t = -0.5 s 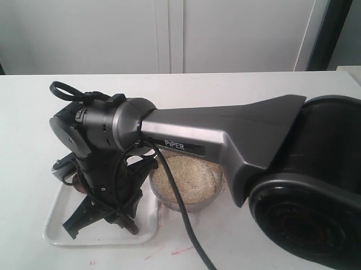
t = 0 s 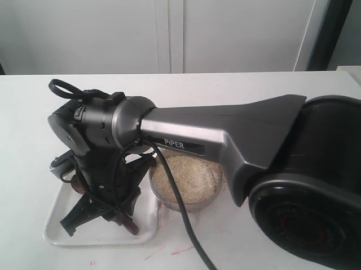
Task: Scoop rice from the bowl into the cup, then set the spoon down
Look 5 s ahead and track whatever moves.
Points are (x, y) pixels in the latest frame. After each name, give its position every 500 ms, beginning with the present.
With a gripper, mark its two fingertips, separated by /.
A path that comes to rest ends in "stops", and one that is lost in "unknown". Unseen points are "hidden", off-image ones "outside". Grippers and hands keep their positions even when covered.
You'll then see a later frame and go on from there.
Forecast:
robot's right gripper: (119, 225)/(129, 216) (89, 164)/(90, 163) (79, 66)/(80, 66) outside outside (313, 158)/(313, 158) (277, 225)/(277, 225) (272, 245)/(273, 244) (280, 253)/(280, 253) (323, 205)/(323, 205) outside

